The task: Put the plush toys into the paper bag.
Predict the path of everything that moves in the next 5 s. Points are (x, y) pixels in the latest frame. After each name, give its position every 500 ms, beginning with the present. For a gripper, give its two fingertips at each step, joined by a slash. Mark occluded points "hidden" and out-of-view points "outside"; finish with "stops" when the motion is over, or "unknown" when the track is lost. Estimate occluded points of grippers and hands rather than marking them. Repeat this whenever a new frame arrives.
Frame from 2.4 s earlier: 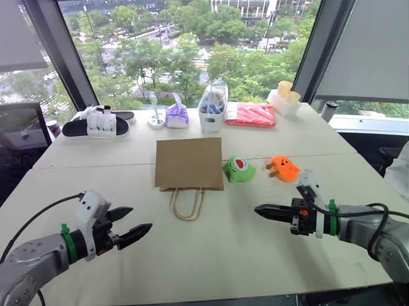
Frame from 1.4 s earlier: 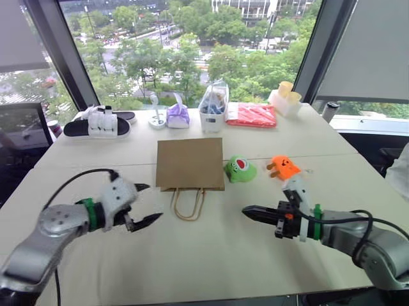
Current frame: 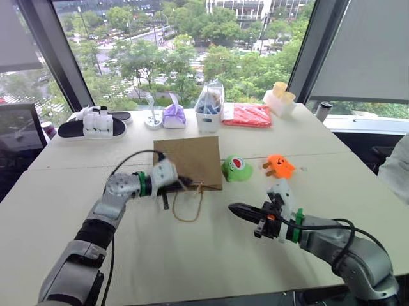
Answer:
brown paper bag: (187, 164) (184, 175) (175, 183) (167, 183) (164, 188) (162, 189) (163, 188) (164, 188) stops
green plush toy: (237, 169) (233, 168) (231, 168) (229, 168) (229, 167) (228, 165) (233, 157) (238, 149) (223, 161) (203, 170) (183, 180)
orange plush toy: (279, 166) (273, 165) (272, 165) (270, 165) (272, 165) hidden hidden hidden hidden hidden (270, 164)
left gripper: (192, 183)/(191, 180) (197, 161)/(196, 159) (198, 147)/(196, 145) (191, 133)/(189, 131) (183, 145)/(181, 142) (184, 145)/(182, 143) (183, 144)/(181, 142) (181, 143)/(180, 140) (184, 137)/(182, 135) (188, 134)/(186, 132) (191, 131)/(189, 129)
right gripper: (228, 207)/(231, 205) (205, 190)/(206, 188) (186, 190)/(188, 188) (182, 190)/(184, 188) (196, 173)/(202, 168) (227, 163)/(245, 155) (230, 156)/(242, 151) (234, 149)/(239, 146) (218, 161)/(223, 154) (196, 172)/(202, 162) (175, 184)/(181, 170)

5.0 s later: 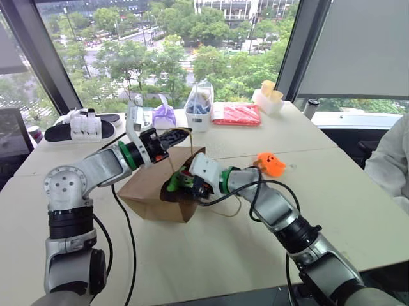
orange plush toy: (270, 164) hidden (268, 164) (269, 163) (249, 158) (216, 172) (182, 191) (180, 194) (178, 199) (173, 193) (176, 192)
left gripper: (191, 131)/(189, 129) (191, 133)/(189, 131) (193, 134)/(191, 132) (191, 133)/(189, 131) (187, 131)/(185, 129) (187, 129)/(185, 128) (188, 129)/(186, 127) (184, 126)/(182, 124) (180, 122)/(178, 120) (173, 120)/(171, 118) (172, 120)/(170, 118)
right gripper: (175, 184)/(181, 170) (210, 168)/(226, 144) (251, 164)/(266, 152) (262, 163)/(270, 155) (245, 159)/(251, 152) (216, 174)/(220, 166) (184, 194)/(188, 185) (188, 186)/(194, 168) (194, 178)/(204, 149) (227, 190)/(242, 178) (223, 197)/(229, 194)

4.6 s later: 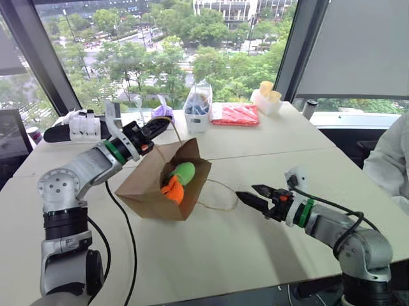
brown paper bag: (165, 181) (167, 181) (167, 181) (167, 181) (171, 182) (189, 183) (207, 183) (210, 183) (210, 182) (214, 182) (217, 184)
green plush toy: (181, 175) (186, 175) (186, 174) (186, 175) (188, 176) (200, 175) (212, 175) (214, 175) (213, 175) (217, 175) (217, 175)
orange plush toy: (172, 191) (176, 192) (176, 192) (177, 193) (180, 193) (191, 191) (202, 188) (204, 188) stops
left gripper: (171, 119)/(169, 117) (173, 120)/(171, 118) (174, 120)/(172, 118) (175, 122)/(173, 120) (179, 124)/(177, 122) (187, 125)/(185, 123) (195, 126)/(193, 124) (196, 119)/(194, 117) (167, 165)/(164, 164) (187, 191)/(173, 184) (201, 199)/(185, 185)
right gripper: (236, 193)/(252, 185) (219, 198)/(223, 196) (238, 185)/(242, 184) (231, 201)/(235, 200) (226, 195)/(228, 194) (233, 170)/(236, 169) (240, 145)/(243, 143) (249, 145)/(251, 143) (243, 189)/(247, 187) (211, 199)/(214, 196) (207, 195)/(210, 193)

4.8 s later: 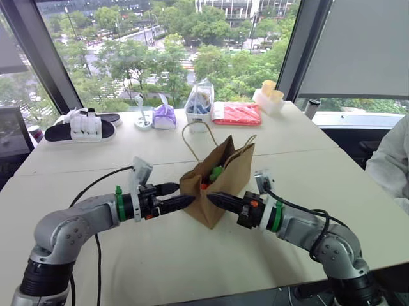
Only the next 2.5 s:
brown paper bag: (216, 183) (218, 186) (221, 188) (228, 189) (236, 185) (235, 180)
left gripper: (196, 198)/(180, 185) (208, 201)/(193, 185) (216, 200)/(206, 187) (213, 189)/(210, 187) (210, 177)/(207, 173) (204, 182)/(200, 167)
right gripper: (206, 195)/(210, 193) (207, 195)/(210, 193) (206, 194)/(209, 191) (217, 187)/(220, 184) (242, 182)/(244, 180) (248, 190)/(251, 189)

